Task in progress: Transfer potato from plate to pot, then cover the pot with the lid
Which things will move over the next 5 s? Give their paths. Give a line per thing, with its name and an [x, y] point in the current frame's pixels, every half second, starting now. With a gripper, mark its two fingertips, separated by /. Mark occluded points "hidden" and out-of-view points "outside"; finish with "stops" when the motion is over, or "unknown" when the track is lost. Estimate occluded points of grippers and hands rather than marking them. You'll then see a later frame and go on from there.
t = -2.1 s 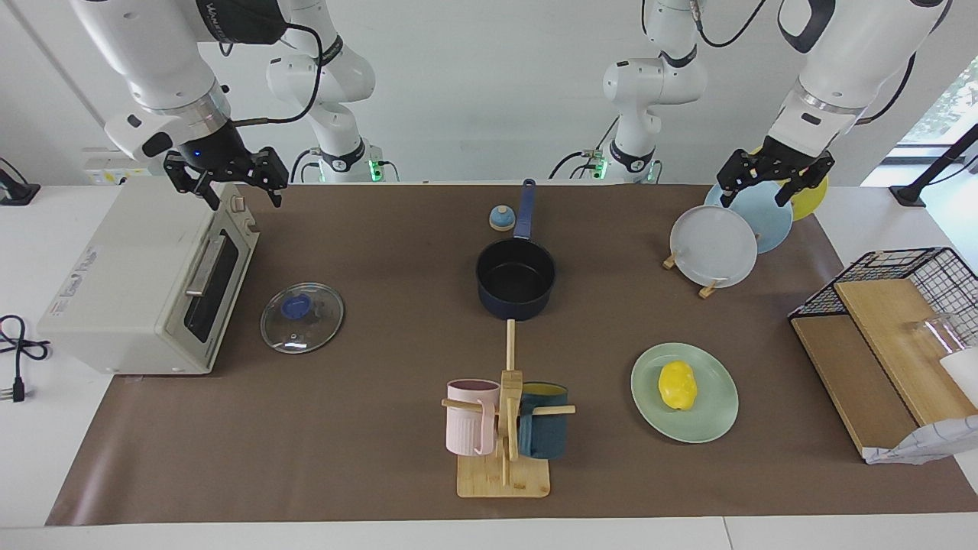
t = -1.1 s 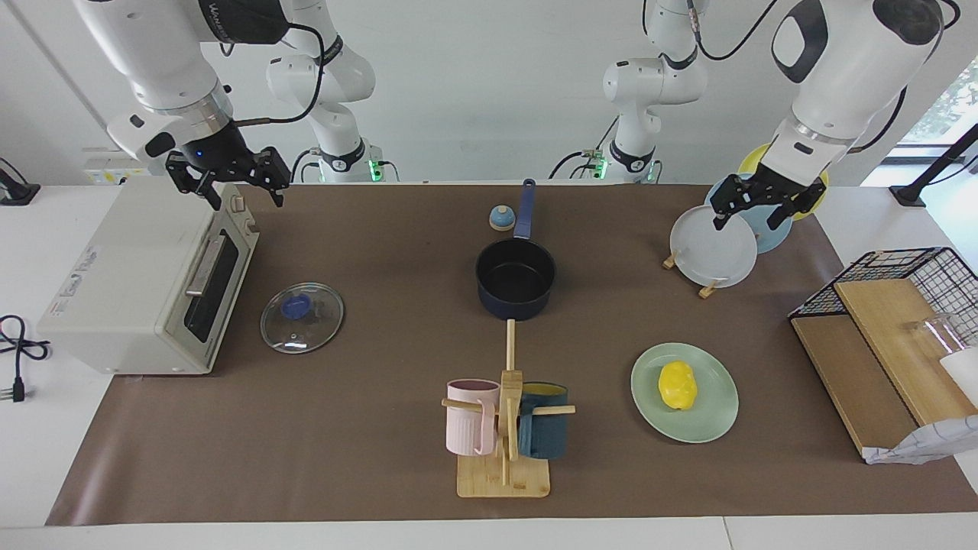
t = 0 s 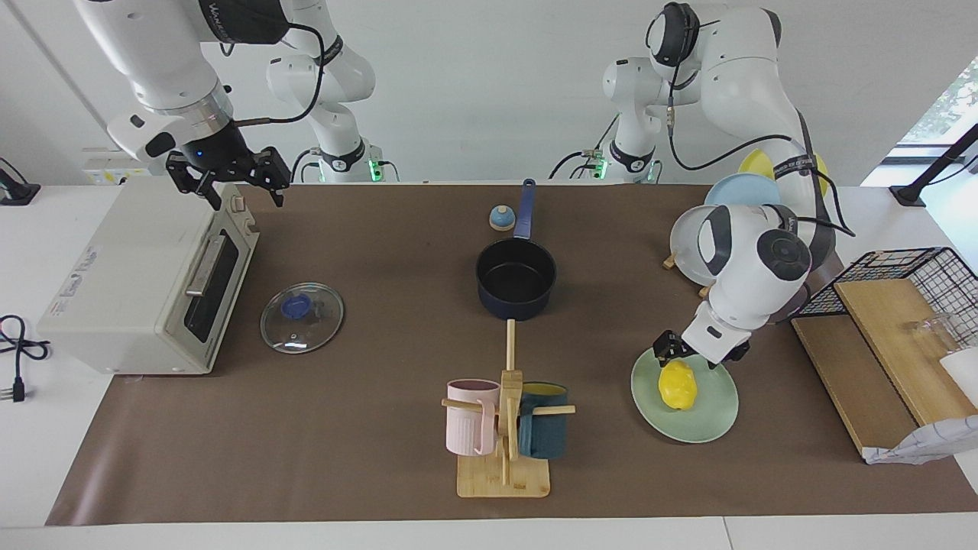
yellow potato: [677, 385] [677, 385] [678, 386] [682, 389] [690, 374] [634, 309] [539, 259] [519, 266] [517, 271] stops
robot's left gripper: [664, 362]/[709, 364] [664, 381]/[709, 382] [662, 386]/[708, 388] [665, 387]/[697, 388] [675, 371]/[706, 371] [599, 277]/[630, 273] [515, 257]/[544, 256] [503, 269]/[530, 268] [496, 276]/[523, 276] stops
robot's right gripper: [220, 206]/[278, 203] [220, 206]/[278, 203] [221, 206]/[278, 203] [227, 210]/[285, 207] [245, 234]/[302, 229] [273, 272]/[327, 265] [271, 307]/[319, 297] stops

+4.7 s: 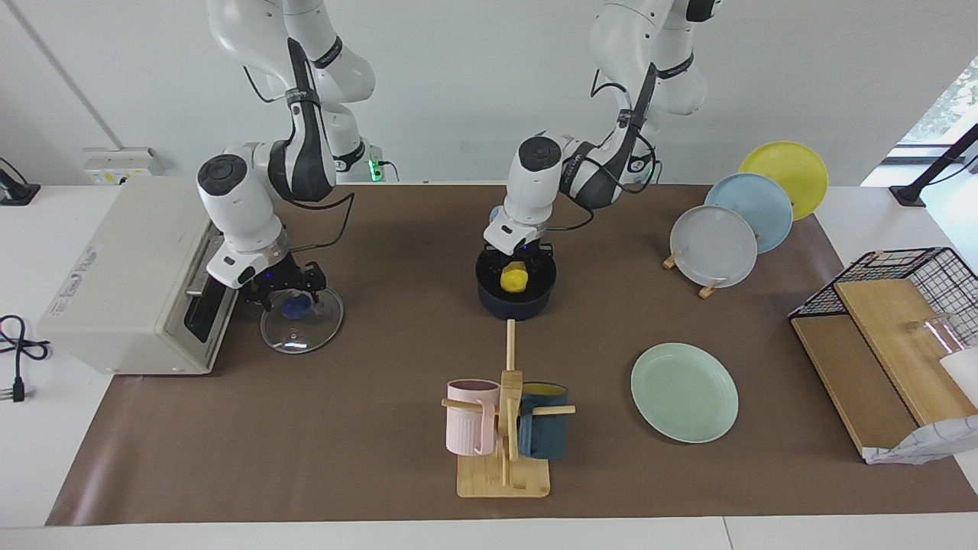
glass lid with blue knob: [301, 318] [301, 318] [301, 318] [300, 316] [309, 306] [369, 275] [467, 247] [508, 251] [521, 260] stops
robot's left gripper: [499, 278]/[525, 277] [498, 277]/[528, 277] [494, 275]/[531, 275] [517, 263]/[558, 262] [606, 250]/[653, 249] [708, 226]/[758, 227] [724, 195]/[776, 194] [723, 203]/[776, 202] stops
robot's right gripper: [272, 308]/[316, 300] [276, 309]/[319, 301] [274, 311]/[315, 304] [279, 312]/[311, 307] [283, 303]/[314, 297] [365, 260]/[398, 257] [460, 231]/[492, 231] [505, 242]/[535, 243] [508, 250]/[537, 251] [505, 256]/[534, 257] [504, 258]/[533, 259]

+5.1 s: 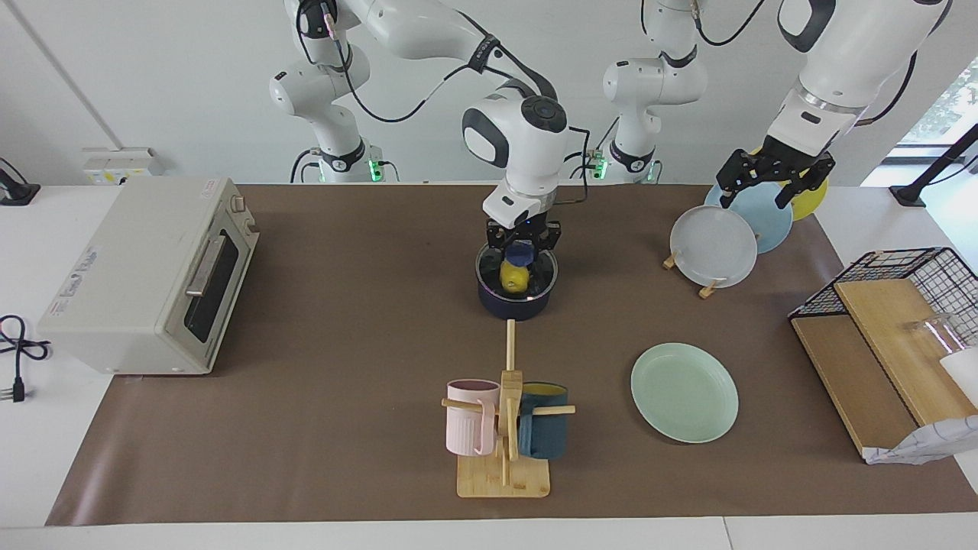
robot's right gripper: [503, 259]/[532, 260] [503, 260]/[533, 260] [485, 255]/[529, 257] [401, 246]/[453, 249] [280, 226]/[336, 229] [246, 205]/[304, 205] [218, 198]/[275, 197] [216, 199]/[273, 195] stops

